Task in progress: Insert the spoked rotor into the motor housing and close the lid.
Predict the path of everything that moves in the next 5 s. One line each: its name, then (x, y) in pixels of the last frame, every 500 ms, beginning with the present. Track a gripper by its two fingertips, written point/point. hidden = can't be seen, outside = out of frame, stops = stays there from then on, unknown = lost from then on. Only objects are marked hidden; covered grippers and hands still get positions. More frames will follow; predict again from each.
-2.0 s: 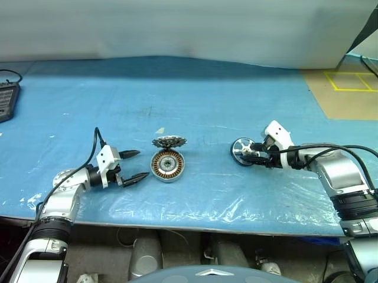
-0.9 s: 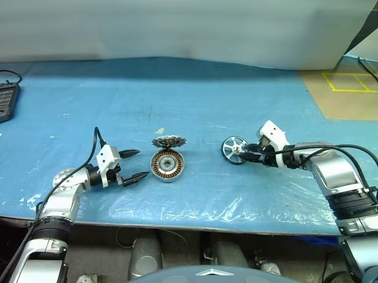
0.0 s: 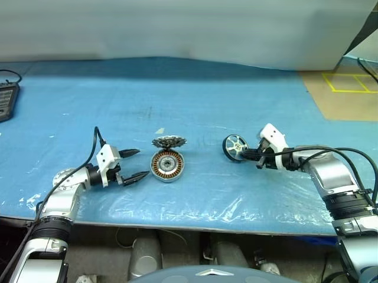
spoked rotor: (236, 148) (205, 163) (187, 159) (178, 160) (172, 160) (167, 165) (165, 165) (164, 165) hidden hidden hidden
left gripper: (141, 151)/(149, 172) (143, 154)/(150, 176) (145, 156)/(151, 180) (145, 156)/(152, 180) (145, 157)/(152, 180) (145, 157)/(152, 180) (144, 156)/(151, 179) (137, 155)/(146, 177) (133, 154)/(143, 175) (134, 154)/(144, 174) (137, 156)/(147, 176)
right gripper: (243, 152)/(240, 154) (213, 166)/(211, 169) (194, 162)/(193, 165) (186, 160)/(185, 164) (180, 159)/(179, 165) (178, 158)/(177, 168) (193, 143)/(193, 147) (178, 139)/(177, 142) (163, 150)/(162, 153) (164, 153)/(161, 163) (161, 147)/(155, 170)

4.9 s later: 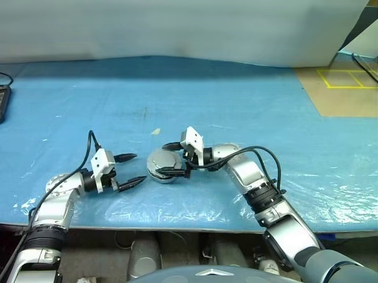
round motor housing with lid: (164, 165) (164, 166) (164, 166) (163, 166) (162, 167) (162, 167) (162, 167) (163, 166) (168, 165) (179, 160) (179, 156)
left gripper: (137, 156)/(147, 176) (136, 156)/(146, 177) (136, 155)/(146, 176) (137, 155)/(147, 176) (137, 155)/(147, 176) (140, 154)/(148, 173) (144, 154)/(151, 166) (150, 159)/(152, 160) (153, 163)/(155, 164) (153, 167)/(154, 168) (151, 162)/(153, 163)
right gripper: (162, 147)/(155, 170) (159, 150)/(154, 169) (159, 151)/(154, 171) (159, 152)/(153, 171) (158, 152)/(152, 171) (157, 153)/(152, 172) (157, 153)/(152, 172) (158, 152)/(154, 171) (166, 150)/(160, 169) (186, 144)/(177, 163) (188, 144)/(178, 162)

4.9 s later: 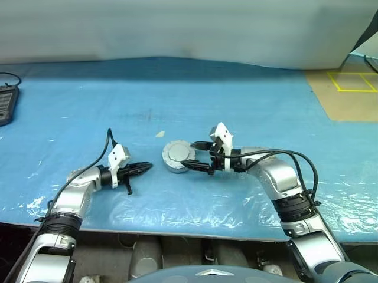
left gripper: (152, 164)/(153, 166) (150, 152)/(151, 154) (154, 147)/(155, 149) (155, 147)/(157, 149) (158, 150)/(159, 152) (165, 152)/(166, 153) (168, 152)/(169, 154) (167, 152)/(168, 153) stops
right gripper: (190, 145)/(180, 162) (180, 140)/(171, 162) (175, 141)/(168, 159) (175, 141)/(168, 159) (175, 142)/(169, 160) (176, 142)/(170, 160) (180, 143)/(173, 166) (193, 129)/(181, 146) (190, 148)/(185, 150) (187, 156)/(183, 153) (189, 156)/(187, 153)

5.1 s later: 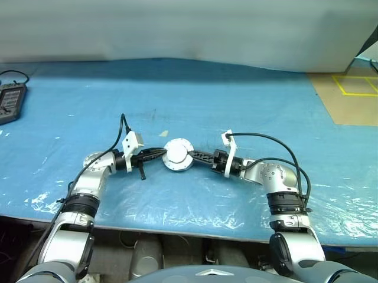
round motor housing with lid: (178, 154) (182, 137) (185, 113) (181, 111) (175, 126) (158, 120) (137, 115) (116, 110) (108, 115) stops
left gripper: (166, 149)/(167, 151) (161, 132)/(166, 137) (164, 123)/(172, 128) (169, 121)/(172, 118) (176, 124)/(179, 119) (158, 119)/(161, 113) (136, 114)/(139, 107) (113, 108)/(116, 101) (56, 101)/(77, 96) (150, 107)/(167, 117) (174, 128)/(184, 148)
right gripper: (190, 156)/(188, 153) (194, 138)/(192, 133) (198, 117)/(197, 111) (196, 113)/(194, 107) (189, 126)/(187, 120) (192, 124)/(190, 118) (196, 123)/(193, 118) (200, 122)/(197, 117) (201, 123)/(198, 119) (223, 122)/(210, 126) (231, 123)/(215, 134)

